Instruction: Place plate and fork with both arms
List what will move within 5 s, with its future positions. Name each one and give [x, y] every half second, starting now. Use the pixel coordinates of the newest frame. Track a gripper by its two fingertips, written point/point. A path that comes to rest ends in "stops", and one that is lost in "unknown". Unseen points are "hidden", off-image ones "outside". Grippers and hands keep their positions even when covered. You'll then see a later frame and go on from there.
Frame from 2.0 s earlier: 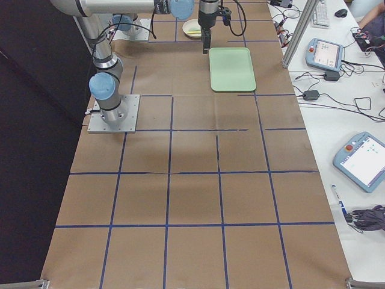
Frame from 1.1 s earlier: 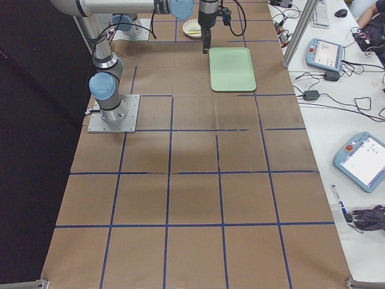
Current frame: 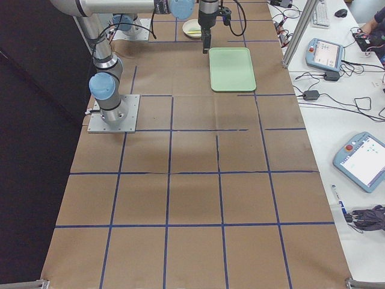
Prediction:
white round plate: [196, 28] [196, 28] [196, 28] [196, 28] [196, 28] [196, 28] [196, 28] [196, 28] [197, 30] [199, 31] [205, 35]
yellow plastic fork: [197, 32] [197, 32] [197, 32] [197, 32] [197, 32] [197, 32] [197, 32] [197, 32] [198, 33] [201, 35] [207, 39]
pale green spoon: [197, 30] [197, 30] [197, 30] [197, 30] [197, 30] [197, 30] [197, 30] [197, 30] [199, 30] [201, 32] [208, 36]
robot's left gripper: outside/[198, 6] outside/[198, 1] outside/[195, 2] [197, 8]/[196, 14] [196, 13]/[195, 19] [195, 17]/[195, 22] [194, 19]/[195, 23] [194, 21]/[194, 23] [195, 22]/[195, 22] [197, 23]/[197, 23] [200, 27]/[200, 28]

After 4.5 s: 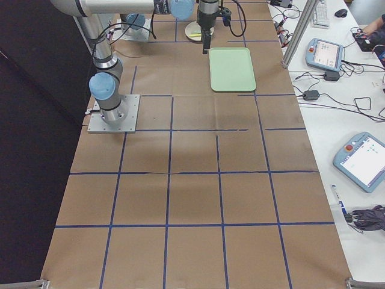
white round plate: [199, 31] [205, 35] [211, 39] [221, 48] [229, 57] [235, 64] stops
yellow plastic fork: [200, 35] [207, 39] [213, 43] [223, 53] [231, 62] [237, 68] [237, 69] stops
pale green spoon: [201, 32] [207, 36] [214, 40] [224, 49] [232, 58] [237, 65] stops
robot's left gripper: [197, 23]/[197, 23] [200, 27]/[200, 27] [207, 31]/[207, 31] [217, 41]/[217, 41] [228, 53]/[229, 53] [229, 57]/[229, 57] [228, 56]/[229, 56] [227, 55]/[228, 56] [226, 51]/[228, 53] [224, 30]/[226, 36] [219, 8]/[220, 16]

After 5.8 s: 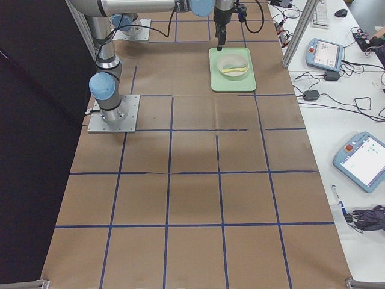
robot's right gripper: [219, 38]/[220, 50] [223, 40]/[225, 51] [225, 40]/[227, 51] [227, 46]/[229, 56] [231, 57]/[233, 66] [231, 60]/[233, 69] [231, 64]/[232, 70] [233, 65]/[234, 70] [233, 67]/[233, 71] stops

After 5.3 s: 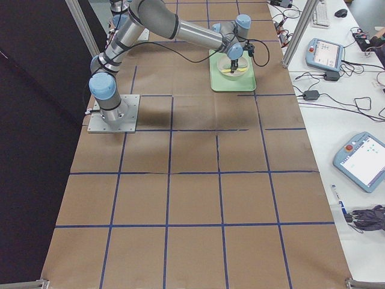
yellow plastic fork: [234, 70] [236, 67] [238, 64] [239, 61] [237, 69] [235, 76] [234, 82] [234, 85] stops
robot's right gripper: [231, 69]/[232, 73] [232, 70]/[232, 72] [234, 67]/[234, 69] [237, 62]/[237, 63] [238, 68]/[238, 70] [234, 77]/[234, 79] [231, 83]/[232, 85] [233, 81]/[233, 86] [235, 69]/[237, 80] [226, 61]/[228, 73] [209, 49]/[209, 60]

